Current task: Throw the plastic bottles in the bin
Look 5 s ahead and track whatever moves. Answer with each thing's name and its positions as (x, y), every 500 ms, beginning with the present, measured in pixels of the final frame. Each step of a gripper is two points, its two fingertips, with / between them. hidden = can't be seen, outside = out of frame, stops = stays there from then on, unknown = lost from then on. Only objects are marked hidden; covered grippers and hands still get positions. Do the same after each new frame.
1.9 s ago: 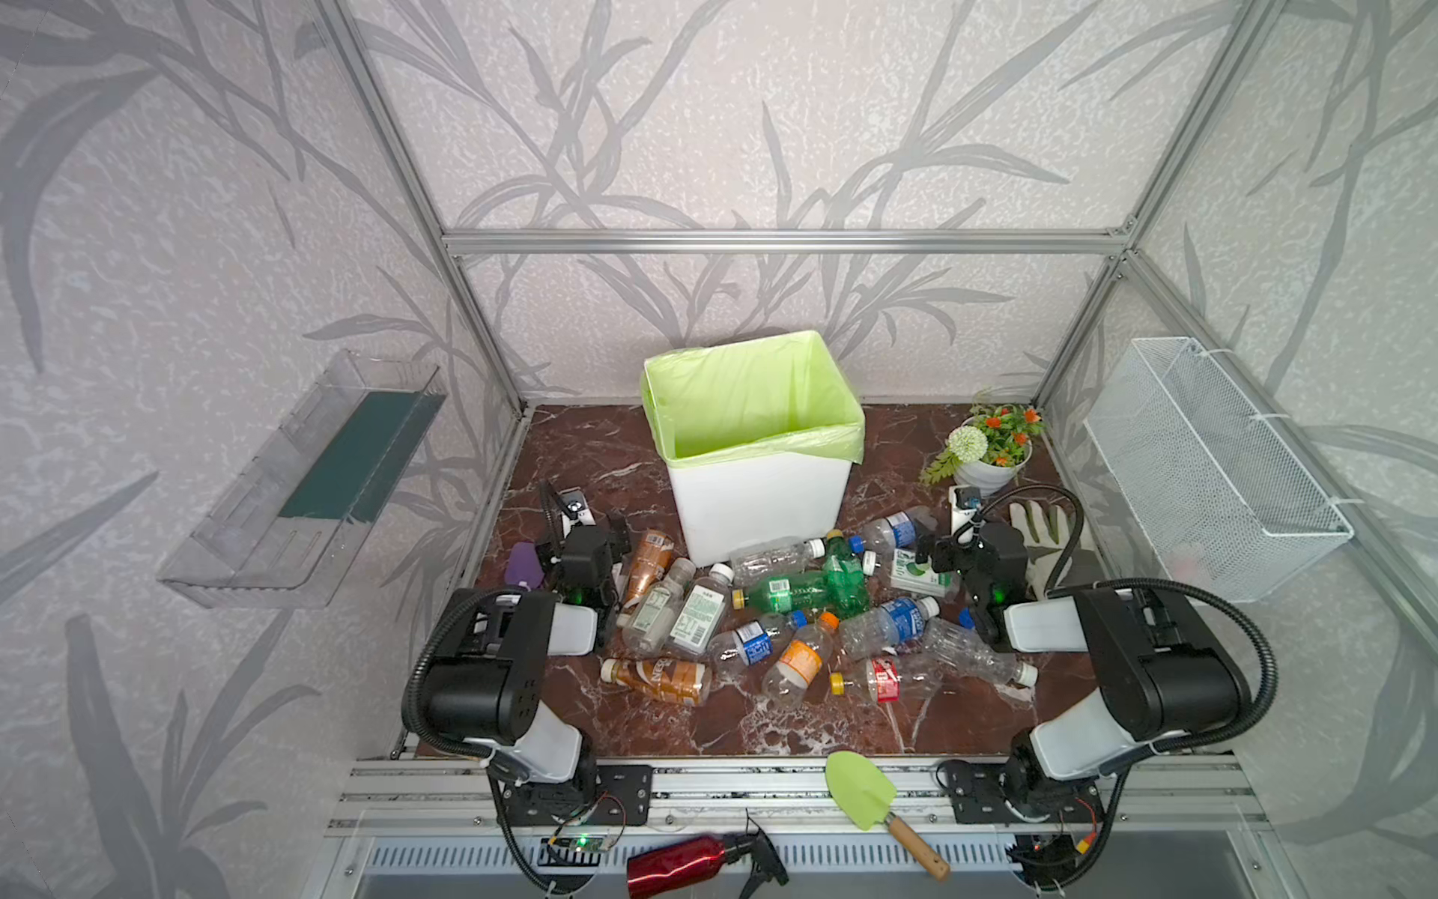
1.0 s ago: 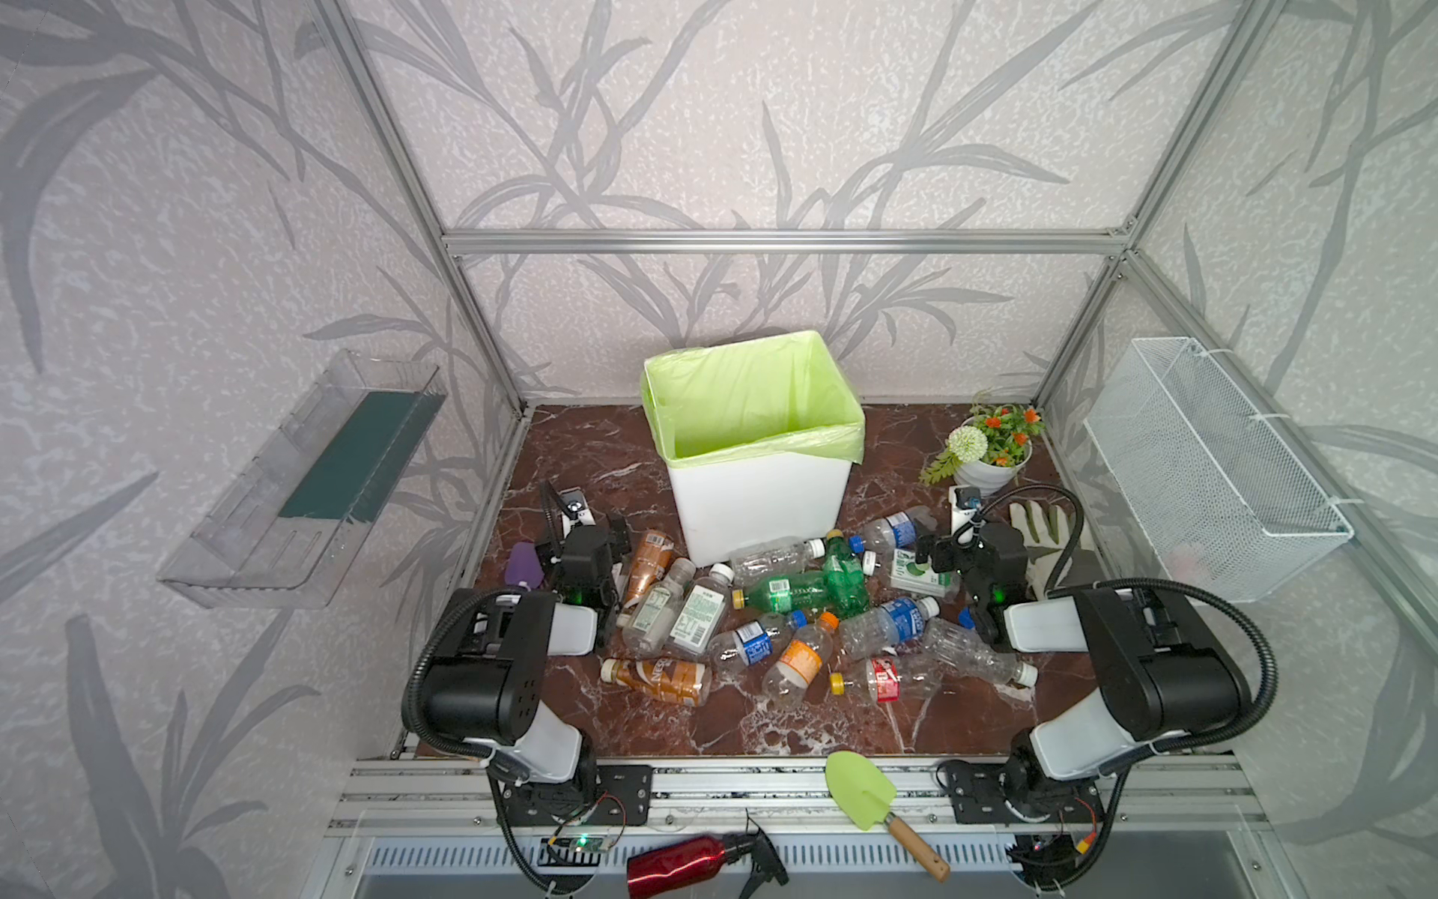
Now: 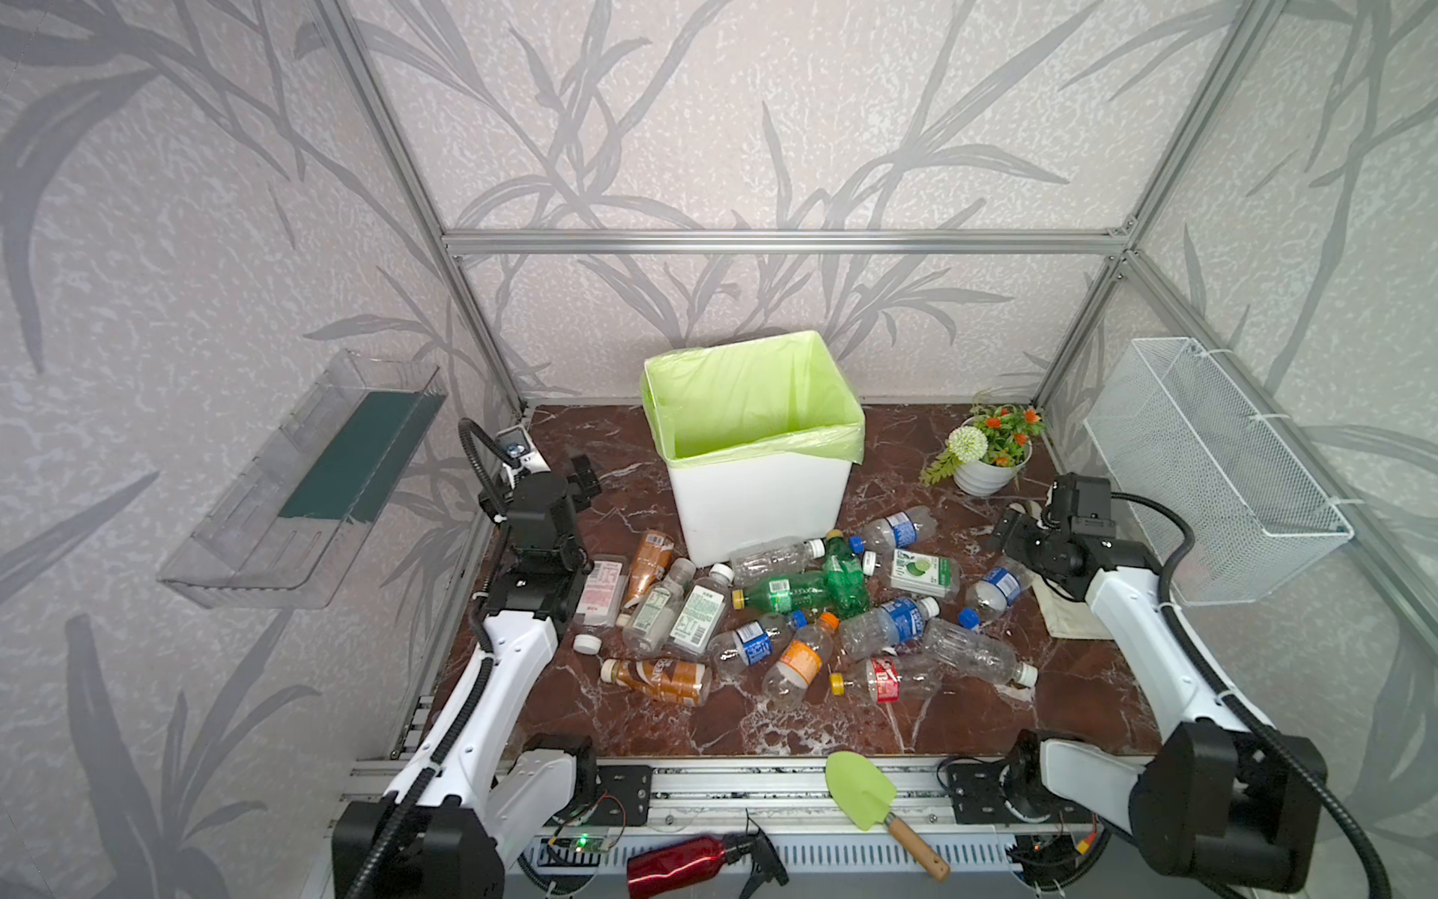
small blue-capped water bottle: (993, 593) (992, 593) (991, 589) (1007, 485) (1041, 297) (765, 407) hidden hidden hidden hidden hidden
brown coffee bottle: (645, 573) (645, 573) (645, 573) (645, 573) (645, 573) (645, 573) (645, 573) (645, 573) (645, 574) (645, 574) (630, 541)
left gripper: (528, 467)/(584, 456) (533, 479)/(589, 469) (535, 486)/(592, 477) (539, 494)/(597, 491) (543, 504)/(602, 504) (544, 511)/(604, 511) (580, 516)/(637, 521) (620, 539)/(671, 546) (627, 559)/(677, 565) (630, 564)/(678, 570) (615, 537)/(653, 540)
right gripper: (998, 542)/(1018, 508) (980, 563)/(1013, 572) (977, 570)/(1010, 592) (993, 474)/(1028, 492) (1011, 292)/(1059, 316) (781, 372)/(815, 399) (883, 323)/(952, 316) (947, 393)/(1001, 387) (990, 436)/(1032, 407) (1001, 439)/(1038, 408) (1015, 445)/(1049, 416)

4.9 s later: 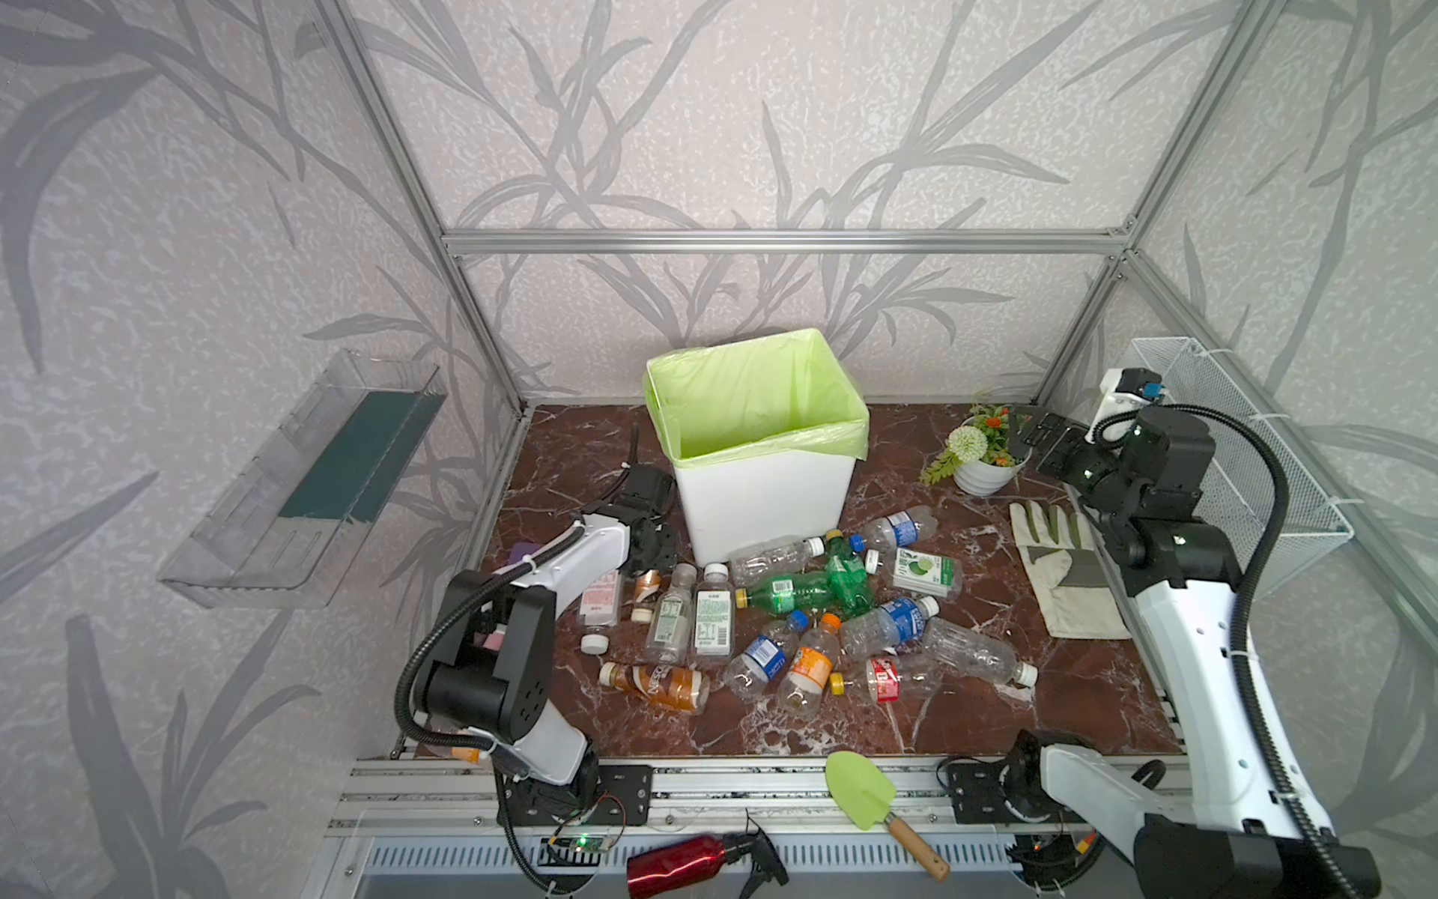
brown coffee bottle: (647, 571) (562, 423) (655, 318) hidden hidden hidden hidden hidden hidden hidden hidden
left gripper: (631, 562)/(667, 566) (550, 438)/(595, 436) (635, 326)/(680, 318) (609, 325)/(667, 311) (565, 385)/(629, 371) (601, 460)/(657, 461) (787, 516)/(823, 553) (879, 596)/(891, 653) (917, 652)/(917, 717) (910, 656)/(912, 715) (912, 665)/(917, 706)
right gripper: (1013, 441)/(1049, 414) (1022, 463)/(1049, 427) (1022, 470)/(1049, 436) (1020, 476)/(1045, 445) (1000, 488)/(1031, 461) (980, 510)/(1018, 485) (1005, 527)/(1039, 497) (1019, 526)/(1055, 496) (1025, 524)/(1063, 494) stops

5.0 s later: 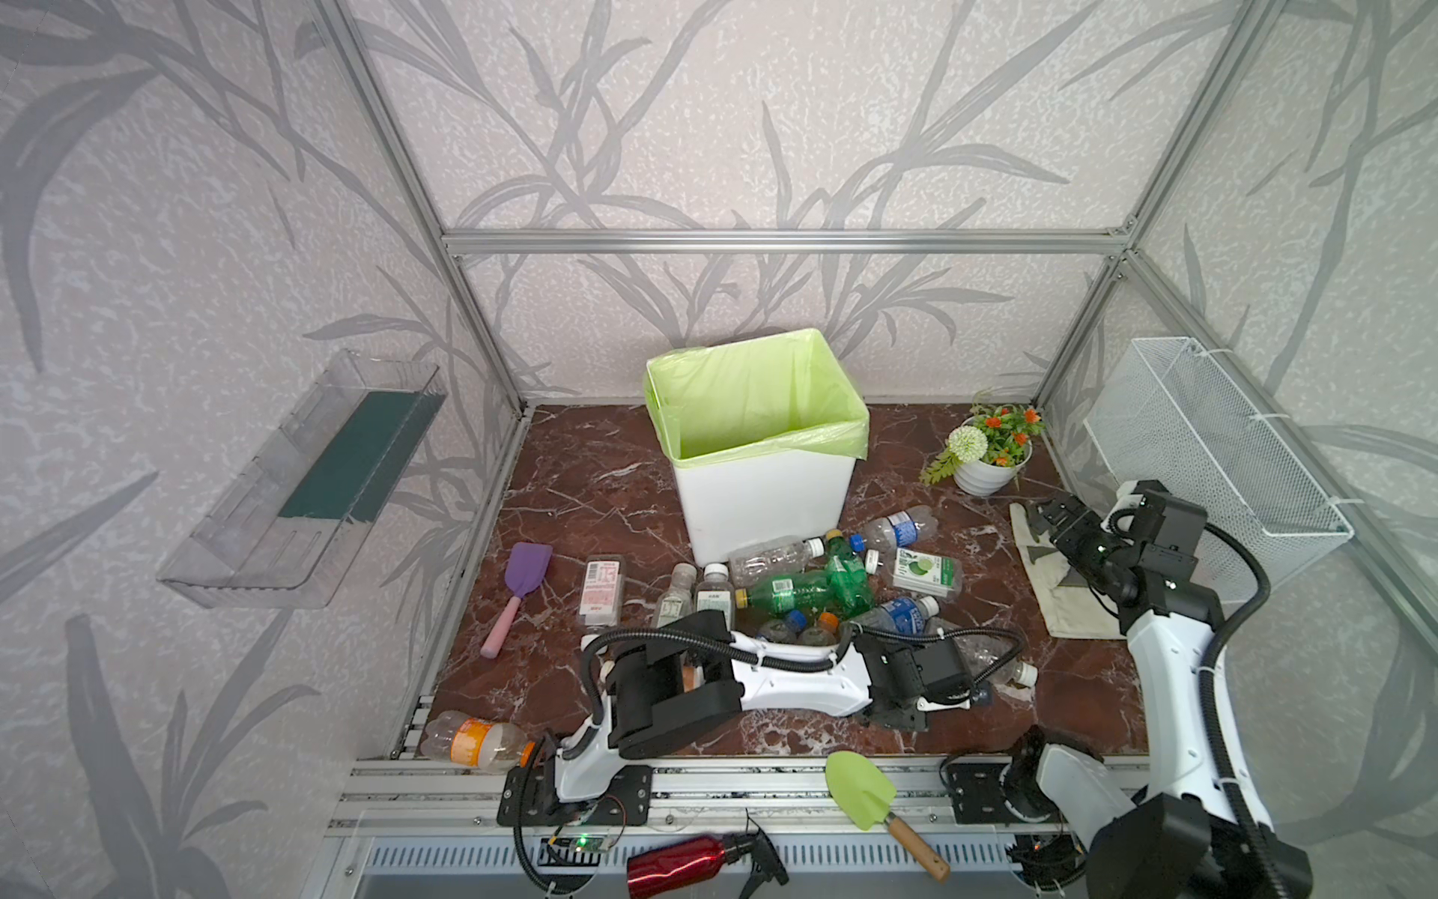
left gripper: (912, 665)/(917, 706) (913, 579)/(925, 617) (862, 437)/(889, 475) (739, 328)/(791, 343) (627, 294)/(709, 283) (593, 364)/(664, 352) (561, 458)/(620, 451) (568, 545)/(625, 547) (577, 578)/(630, 583) (584, 585)/(633, 585) (590, 589)/(632, 584)
right gripper: (1036, 524)/(1070, 494) (1036, 524)/(1070, 494) (1034, 523)/(1068, 493) (1017, 512)/(1056, 485) (1018, 524)/(1058, 495) (998, 556)/(1037, 530) (955, 564)/(990, 538) (949, 558)/(981, 527) (947, 545)/(982, 517) stops

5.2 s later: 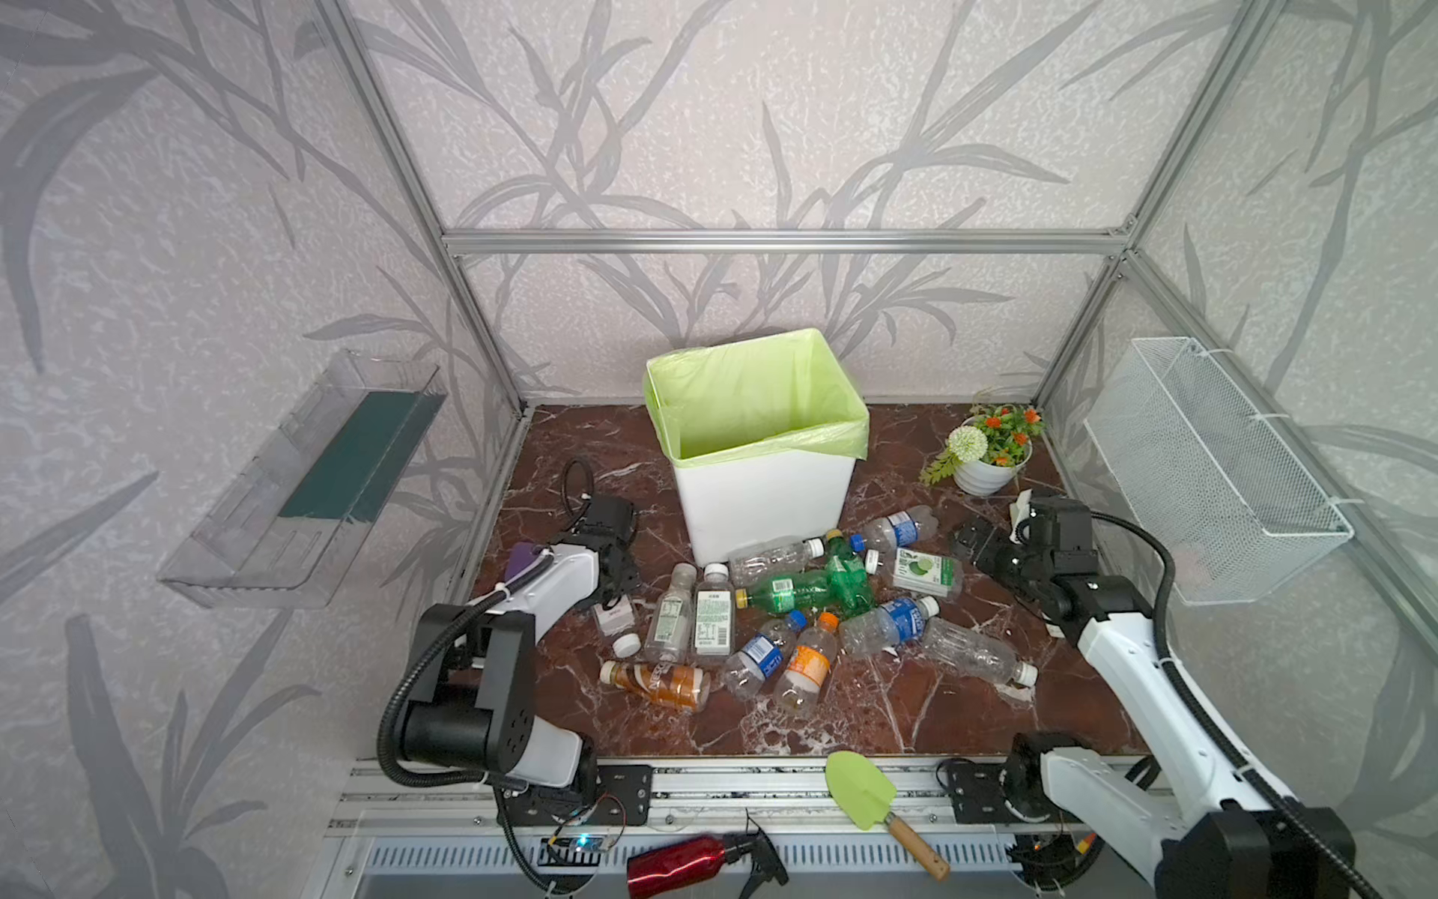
pink-label square bottle: (613, 609) (542, 445) (535, 299) hidden hidden hidden hidden hidden hidden hidden hidden
clear unlabelled bottle with white cap: (977, 654) (977, 654) (977, 654) (977, 654) (977, 654) (977, 654) (977, 654) (978, 654) (987, 650) (992, 644) (1013, 572)
left gripper: (591, 591)/(629, 584) (515, 443)/(555, 414) (528, 291)/(593, 262) (623, 338)/(687, 333) (565, 449)/(624, 444) (568, 488)/(626, 485) (583, 488)/(642, 488) (582, 490)/(640, 490) (578, 492)/(637, 492) (574, 495)/(632, 495) (568, 498)/(626, 498)
right gripper: (950, 544)/(984, 517) (955, 542)/(989, 515) (960, 537)/(993, 511) (966, 536)/(1000, 507) (966, 533)/(1002, 504) (975, 565)/(1007, 578) (988, 607)/(1015, 680) (980, 622)/(1009, 703) (980, 615)/(1009, 690) (981, 617)/(1009, 678) (997, 555)/(1028, 597)

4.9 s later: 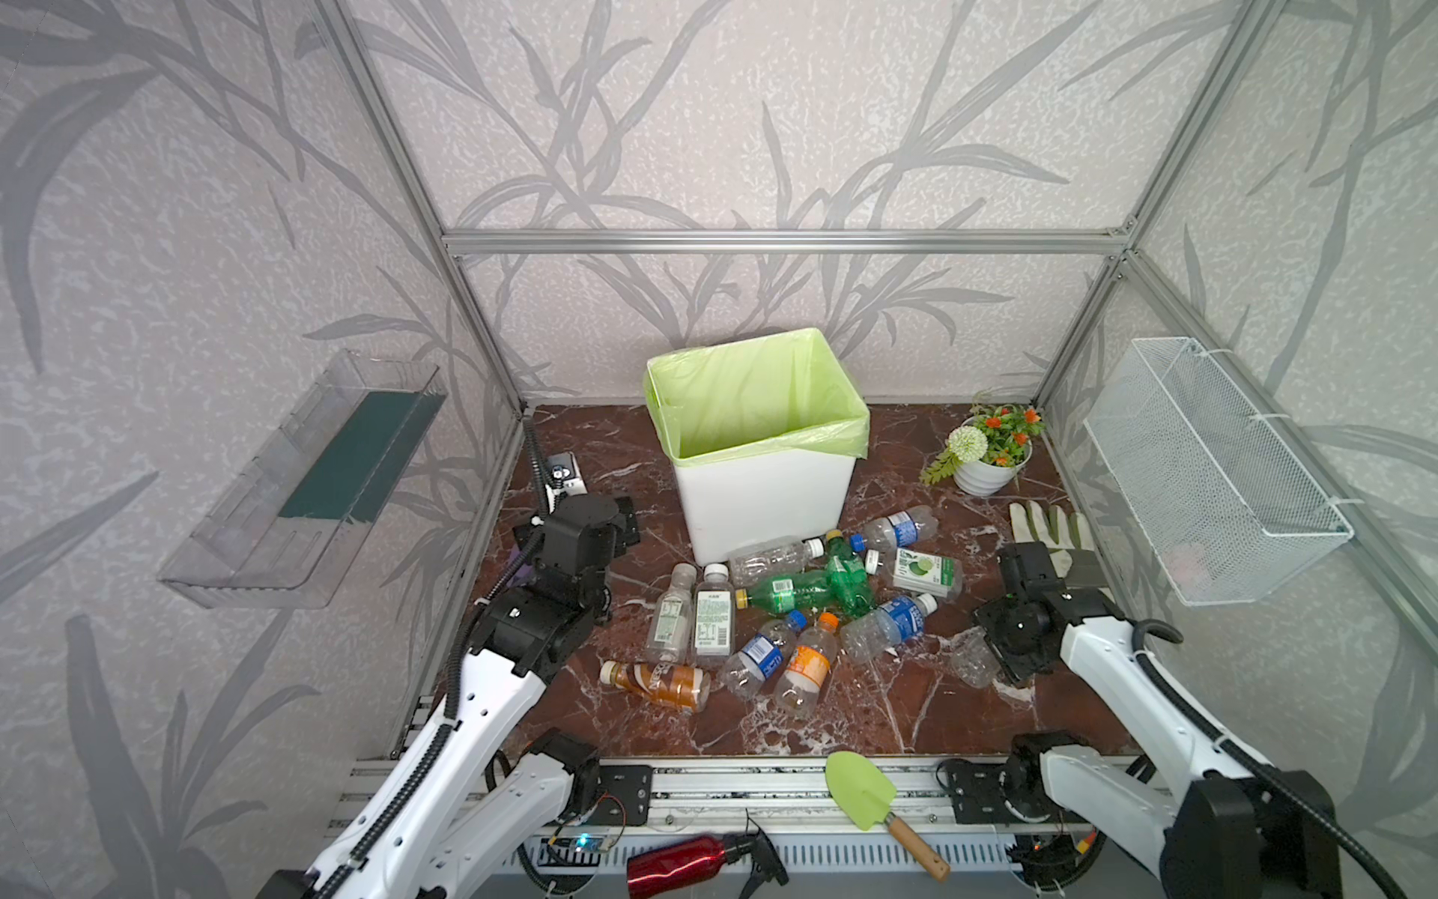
clear unlabelled bottle with white cap: (995, 643) (1063, 375) (773, 321) (712, 456) stops
wide orange-label bottle with orange cap: (479, 742) (479, 742) hidden hidden hidden hidden (483, 733) (492, 715) (491, 694) (491, 546) (577, 419)
left gripper: (571, 497)/(629, 497) (560, 501)/(618, 503) (560, 515)/(618, 524) (548, 546)/(602, 569) (526, 617)/(576, 645) (467, 676)/(499, 719) (470, 697)/(474, 751) (484, 686)/(483, 733) (488, 668)/(484, 713) (494, 516)/(480, 563) (565, 404)/(587, 402)
right gripper: (984, 620)/(1009, 670) (1034, 373)/(1081, 396) (753, 337)/(793, 344) (825, 337)/(872, 328) (920, 376)/(967, 381) (946, 384)/(993, 391) (950, 387)/(998, 391) (954, 388)/(1001, 391) (960, 390)/(1005, 393) (965, 417)/(1008, 413) (983, 439)/(1023, 423)

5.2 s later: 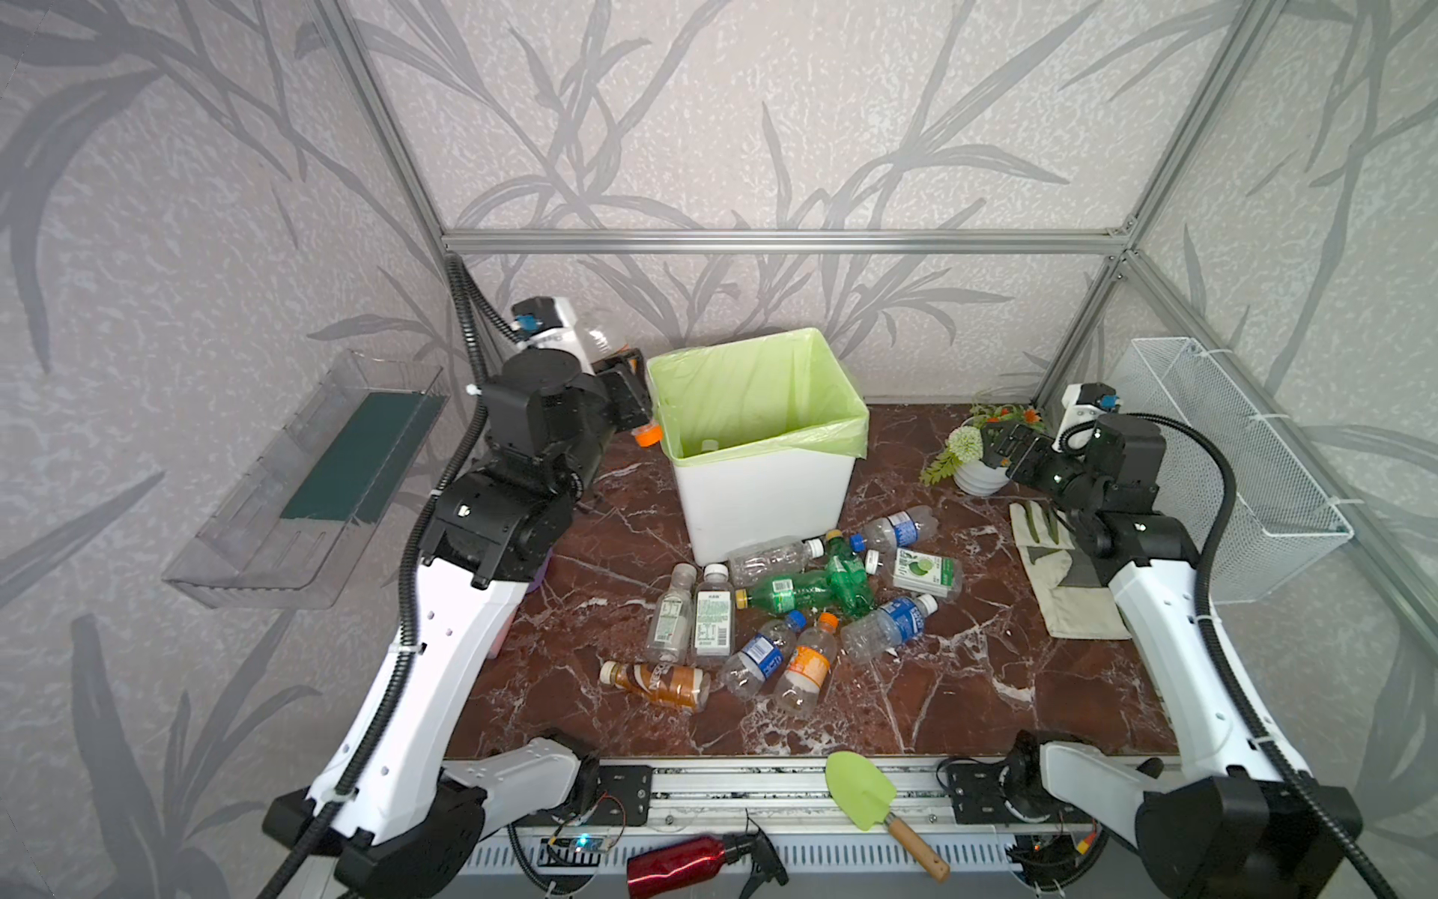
wide orange-label bottle with orange cap: (616, 384) (698, 326) (743, 331) (782, 434) stops
blue-label bottle with white cap: (888, 627) (888, 627) (888, 627) (888, 627) (888, 627) (889, 630) (888, 632) (890, 634) (924, 570) (1010, 390) (755, 400)
left gripper: (595, 378)/(636, 353) (677, 317)/(719, 311) (708, 304)/(754, 299) (659, 294)/(734, 286) (681, 400)/(735, 406) (597, 435)/(654, 431) (555, 452)/(614, 443) (551, 454)/(609, 443) (546, 468)/(605, 459) (554, 500)/(612, 499) (560, 510)/(616, 512)
right gripper: (991, 445)/(1029, 425) (1004, 452)/(1040, 429) (1011, 463)/(1043, 436) (1000, 488)/(1035, 464) (923, 567)/(965, 550) (903, 586)/(940, 613) (894, 598)/(926, 641) (901, 604)/(926, 638) (931, 540)/(958, 573) (1017, 352)/(1044, 401) (750, 373)/(777, 409)

